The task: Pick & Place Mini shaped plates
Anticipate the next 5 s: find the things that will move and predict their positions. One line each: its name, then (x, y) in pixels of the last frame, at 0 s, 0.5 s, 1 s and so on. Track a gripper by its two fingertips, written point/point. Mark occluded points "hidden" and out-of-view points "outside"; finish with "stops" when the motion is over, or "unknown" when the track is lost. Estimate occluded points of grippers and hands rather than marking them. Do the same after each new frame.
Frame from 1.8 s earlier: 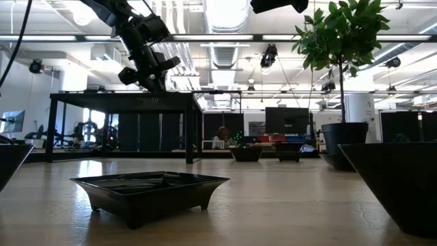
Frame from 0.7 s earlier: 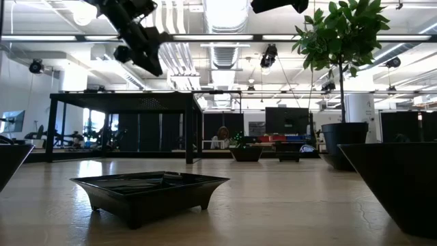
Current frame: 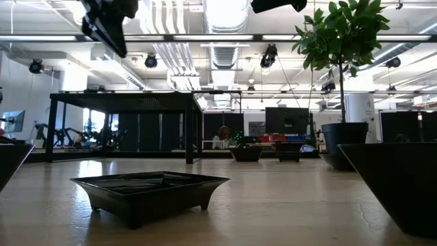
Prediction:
robot's left gripper: (122, 56)/(123, 54) (78, 62)/(80, 60) (23, 99)/(27, 99) (5, 141)/(10, 142) outside/(3, 153) outside/(2, 158) (5, 145)/(10, 146) outside/(3, 155) outside outside (48, 106)/(48, 106)

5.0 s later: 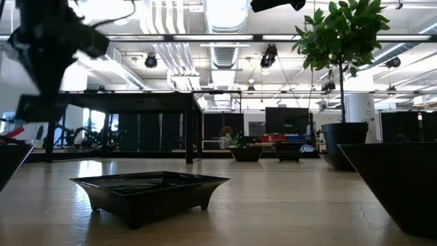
small black square plate: (41, 109) (100, 67) (128, 59) (132, 83) (134, 93) stops
robot's left gripper: (52, 102)/(52, 102) (112, 48)/(112, 48) (130, 59)/(130, 59) (132, 84)/(132, 84) (133, 93)/(133, 93) (135, 91)/(133, 93) (137, 88)/(134, 91) (139, 75)/(138, 77) (127, 54)/(125, 53) (79, 33)/(77, 28) (43, 64)/(43, 61)

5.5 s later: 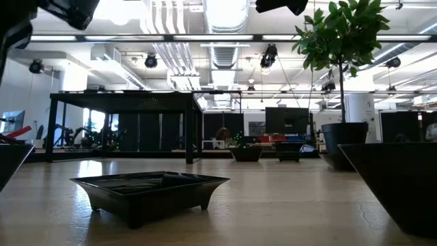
black flared dish: (7, 167) (7, 167) (7, 167) (9, 168) (3, 158) (27, 61) (92, 42) (156, 23) (160, 26) (164, 25) (167, 21)
robot's left gripper: outside outside outside outside outside (35, 59)/(35, 59) (121, 23)/(121, 23) (149, 13)/(149, 13) (153, 15)/(153, 15) (156, 15)/(156, 15) (164, 4)/(164, 4)
robot's right gripper: (258, 7)/(258, 10) (259, 3)/(259, 7) (259, 3)/(259, 7) (259, 3)/(259, 7) (259, 3)/(259, 7) (259, 2)/(258, 6) outside outside outside (185, 6)/(188, 6) (186, 9)/(189, 9)

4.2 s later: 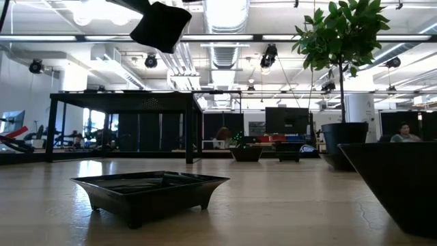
black flared dish: (162, 27) (165, 24) (168, 20) (171, 19) (179, 18) (192, 18) (195, 37) (196, 51) (189, 42) (187, 38) (190, 41)
robot's left gripper: (155, 16)/(155, 16) (158, 13)/(158, 13) (164, 4)/(164, 4) (165, 6)/(165, 6) (164, 8)/(168, 6) outside outside outside (157, 12)/(160, 14) (167, 21)/(171, 23) (173, 29)/(177, 30)
robot's right gripper: outside (185, 7)/(188, 6) (187, 9)/(189, 10) (189, 12)/(189, 12) (190, 12)/(190, 12) (208, 13)/(208, 13) (207, 38)/(207, 38) (207, 50)/(207, 50) (200, 40)/(200, 40) (195, 34)/(195, 34) (196, 34)/(196, 34)

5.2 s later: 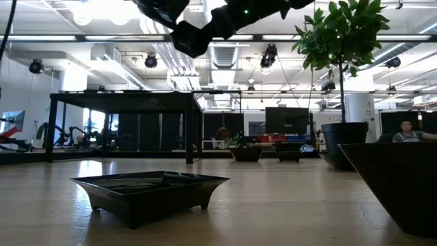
black flared dish: (189, 39) (191, 42) (191, 42) (190, 42) (189, 42) (187, 44) (184, 48) (181, 57) (176, 74) (173, 84) (173, 85)
robot's left gripper: (171, 26)/(175, 28) (171, 23)/(175, 25) (175, 25)/(179, 26) (179, 32)/(183, 33) (182, 37)/(186, 37) (184, 37)/(184, 37) (181, 41)/(181, 41) (176, 51)/(176, 51) (168, 69)/(168, 69) (170, 83)/(170, 83) (168, 84)/(168, 84)
robot's right gripper: (197, 35)/(197, 35) (200, 38)/(200, 38) (199, 38)/(199, 38) (199, 38)/(199, 38) (199, 38)/(199, 38) (199, 38)/(199, 38) (198, 37)/(200, 36) (207, 24)/(211, 23) (218, 16)/(221, 17) stops

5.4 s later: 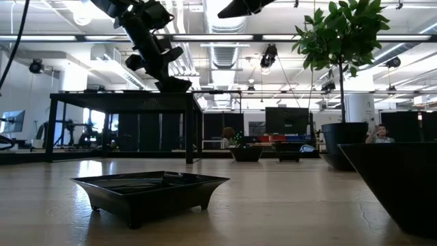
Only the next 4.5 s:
black flared dish: (173, 86) (173, 88) (172, 94) stops
robot's left gripper: (168, 84)/(168, 84) (167, 84)/(167, 84) (166, 84)/(169, 84) (164, 67)/(167, 66) (165, 45)/(166, 43) (163, 37)/(163, 36) stops
robot's right gripper: (218, 16)/(221, 17) (218, 16)/(221, 17) (218, 16)/(221, 17) (222, 18)/(224, 19) (236, 35)/(238, 36) (272, 67)/(273, 69) (288, 106)/(287, 106) (288, 137)/(287, 135) (296, 151)/(295, 149) (295, 154)/(295, 152)

